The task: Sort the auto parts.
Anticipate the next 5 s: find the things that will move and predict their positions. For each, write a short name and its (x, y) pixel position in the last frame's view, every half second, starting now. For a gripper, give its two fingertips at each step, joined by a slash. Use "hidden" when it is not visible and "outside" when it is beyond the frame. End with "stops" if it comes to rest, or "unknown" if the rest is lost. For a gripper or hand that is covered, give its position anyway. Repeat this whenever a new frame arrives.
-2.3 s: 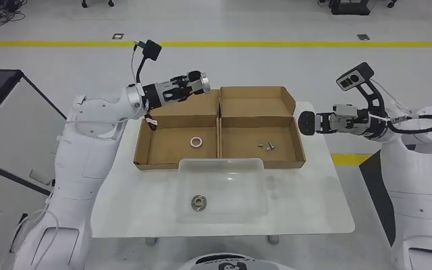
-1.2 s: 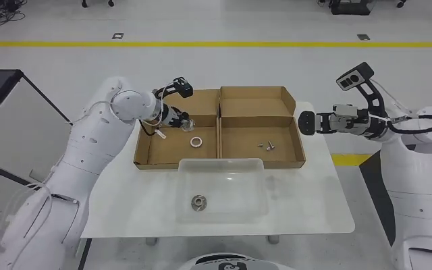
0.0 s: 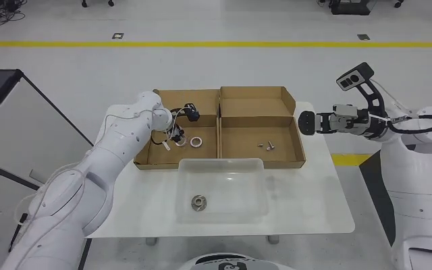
robot's left gripper: (179, 138)/(179, 138) (178, 141)/(178, 141) (170, 121)/(184, 143) (181, 101)/(194, 129) (190, 118)/(203, 154) (194, 134)/(204, 173) (203, 149)/(207, 193) (204, 162)/(203, 205) (204, 163)/(203, 206) (209, 167)/(205, 210) (206, 173)/(201, 215)

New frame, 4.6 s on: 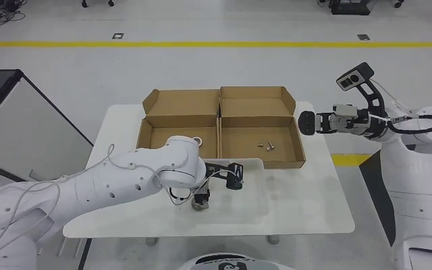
round metal flange: (198, 202) (199, 203) (199, 204) (199, 204) (199, 205) (201, 204) (208, 202) (212, 202) stops
robot's left gripper: (210, 167)/(205, 210) (206, 174)/(201, 217) (202, 181)/(200, 219) (200, 188)/(199, 221) (198, 193)/(197, 216) (197, 199)/(197, 209) (208, 200)/(208, 203) (211, 194)/(211, 209) (211, 192)/(211, 211) (211, 191)/(210, 210) (211, 198)/(211, 204)

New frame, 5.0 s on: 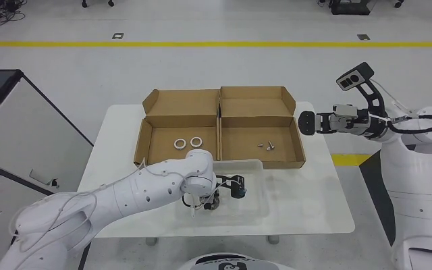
round metal flange: (212, 202) (213, 199) (215, 196) (218, 177) (221, 163) (214, 147) (196, 126) (176, 114) (162, 103) (78, 54) (115, 79)
robot's left gripper: (211, 198)/(211, 204) (210, 197)/(210, 200) (214, 193)/(214, 196) (220, 172)/(220, 176) (220, 161)/(220, 164) (213, 146)/(214, 149) (197, 125)/(196, 128) (178, 112)/(175, 116) (166, 101)/(162, 105) (90, 54)/(80, 58) (150, 87)/(144, 90)

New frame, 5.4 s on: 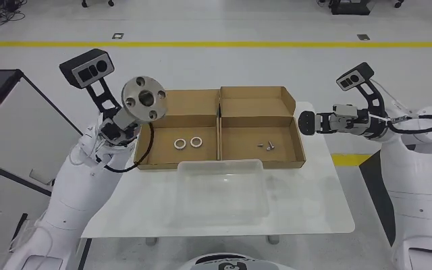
round metal flange: (144, 100) (82, 78) (171, 108) (171, 104) (171, 100) (171, 96) (176, 104) (180, 113) (182, 121) (177, 126) (171, 134)
robot's left gripper: (150, 97)/(143, 102) (93, 77)/(84, 82) (175, 106)/(170, 111) (129, 96)/(120, 102) (125, 96)/(116, 101) (174, 95)/(170, 97) (198, 91)/(198, 93) (193, 114)/(194, 116) (179, 120)/(181, 122) (175, 125)/(177, 127) (168, 136)/(169, 138)

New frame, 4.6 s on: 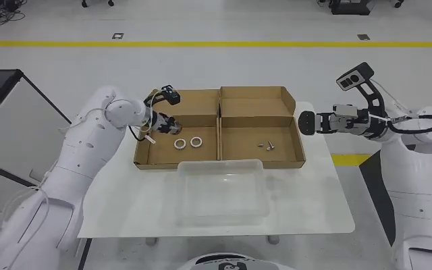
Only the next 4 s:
round metal flange: (175, 128) (170, 136) (165, 143) stops
robot's left gripper: (173, 126)/(174, 128) (168, 137)/(169, 139) (163, 142)/(165, 144) (163, 142)/(165, 145) (153, 127)/(170, 147) (170, 106)/(188, 129) (185, 101)/(201, 131) (181, 102)/(198, 137) (181, 102)/(198, 137)

